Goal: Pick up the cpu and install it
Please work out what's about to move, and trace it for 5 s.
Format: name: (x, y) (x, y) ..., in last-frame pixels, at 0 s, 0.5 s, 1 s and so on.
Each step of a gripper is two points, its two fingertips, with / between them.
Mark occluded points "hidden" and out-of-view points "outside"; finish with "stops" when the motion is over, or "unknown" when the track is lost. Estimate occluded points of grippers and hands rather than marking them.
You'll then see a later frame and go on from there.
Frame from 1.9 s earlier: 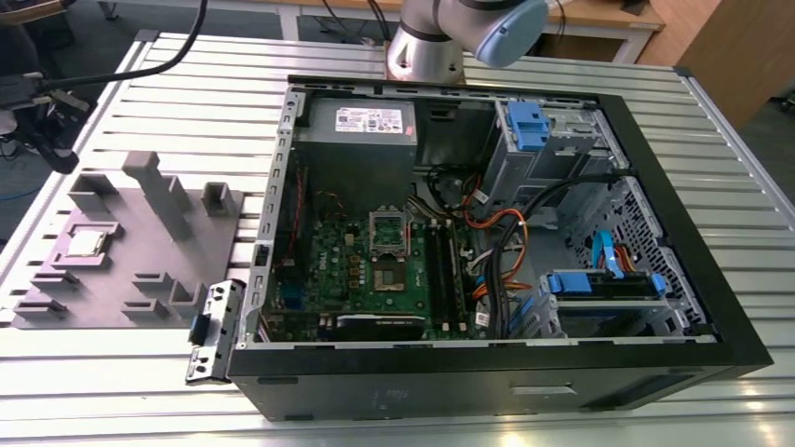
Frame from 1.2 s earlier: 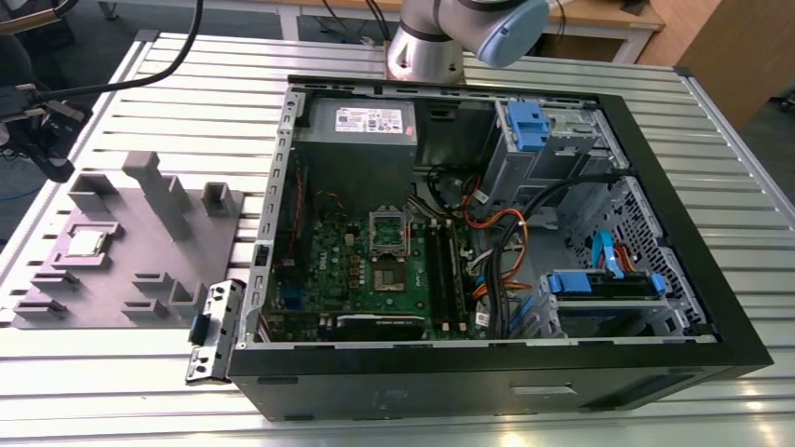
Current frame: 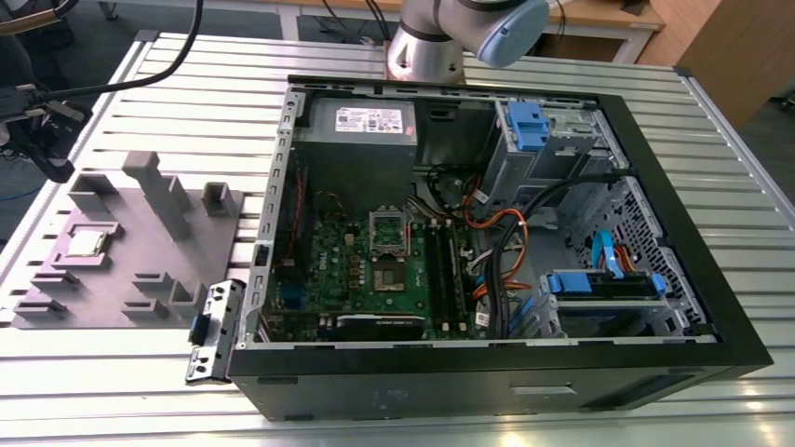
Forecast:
gripper: (70, 189)/(69, 189) (67, 191)/(67, 191) (68, 196)/(67, 196) (66, 202)/(66, 202) (65, 207)/(65, 207) (66, 212)/(65, 212) (69, 217)/(69, 217) (73, 222)/(72, 222) (77, 227)/(76, 227) (81, 232)/(80, 232) (84, 237)/(83, 237)

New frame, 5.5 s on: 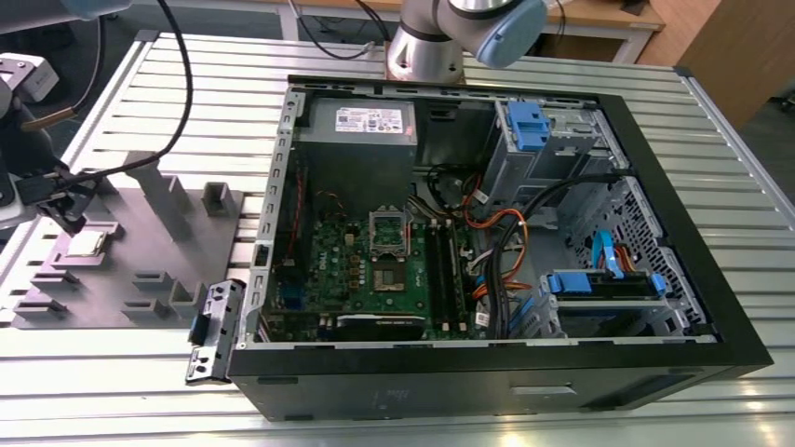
gripper: (84, 239)/(83, 239) (84, 241)/(83, 241) (86, 244)/(85, 244) (85, 245)/(85, 245) (86, 246)/(78, 246) (90, 248)/(66, 246) (94, 248)/(62, 246) (100, 248)/(68, 247) (99, 248)/(67, 247) (102, 249)/(64, 247) (107, 251)/(70, 249)

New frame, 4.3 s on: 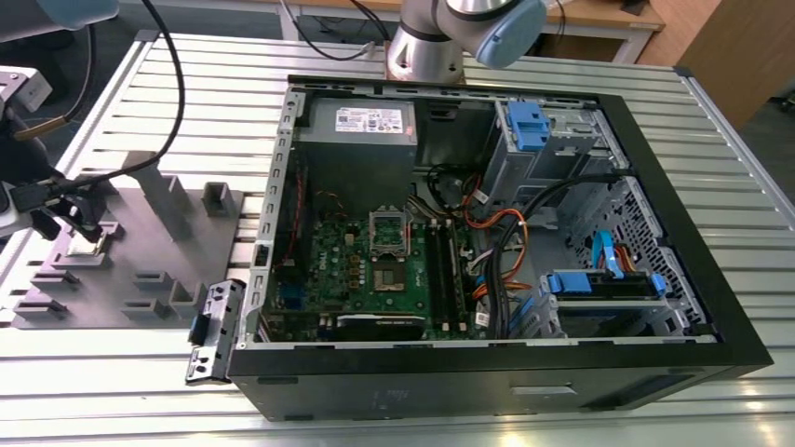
gripper: (100, 249)/(67, 248) (104, 249)/(66, 248) (110, 253)/(73, 251) stops

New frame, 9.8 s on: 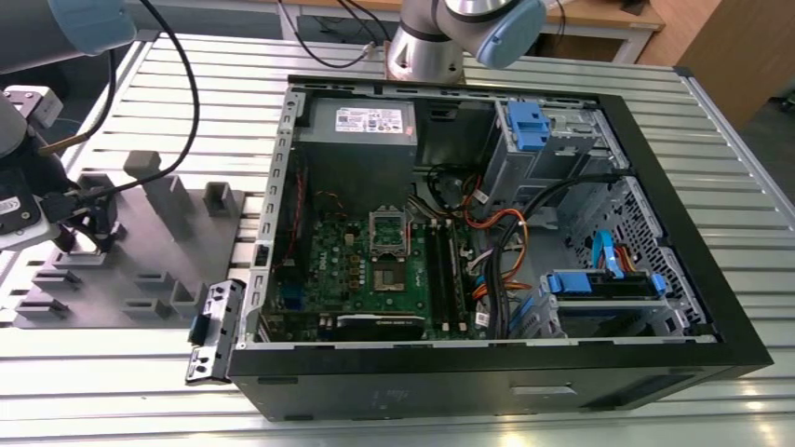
silver square CPU chip: (84, 243) (81, 239) (77, 235) (73, 232) (70, 228) (60, 216) (51, 206) (39, 192) (28, 179) (16, 168) (7, 157)
gripper: (112, 257)/(80, 258) (112, 257)/(80, 258) (110, 255)/(78, 255) (106, 250)/(73, 251) (99, 242)/(65, 243) (89, 232)/(54, 233) (79, 220)/(42, 221) (69, 209)/(31, 210) (58, 197)/(18, 197) (48, 186)/(7, 187) (39, 176)/outside

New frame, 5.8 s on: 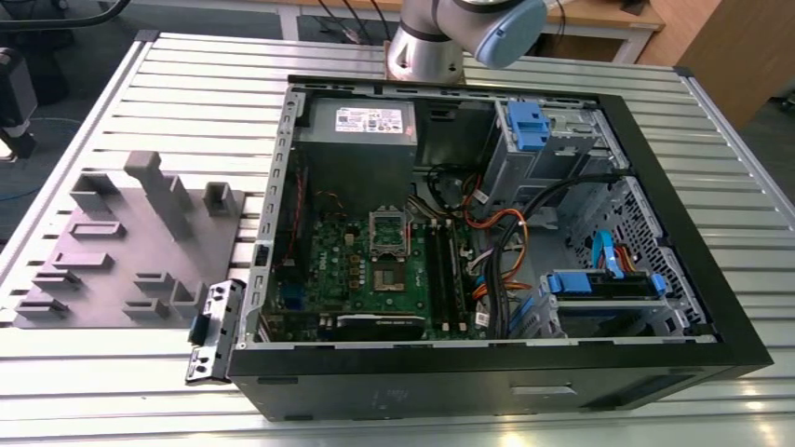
silver square CPU chip: (0, 148) (0, 148) (0, 148) (0, 148) (5, 154) (9, 161) (14, 168) (20, 175) (25, 182) (30, 188) (35, 194)
gripper: (30, 166)/outside (30, 166)/outside (29, 166)/outside (30, 166)/outside (35, 172)/outside (40, 179)/outside (46, 186)/(5, 186) (51, 192)/(11, 193) (56, 198)/(16, 199) (61, 205)/(22, 205) (65, 211)/(27, 212)

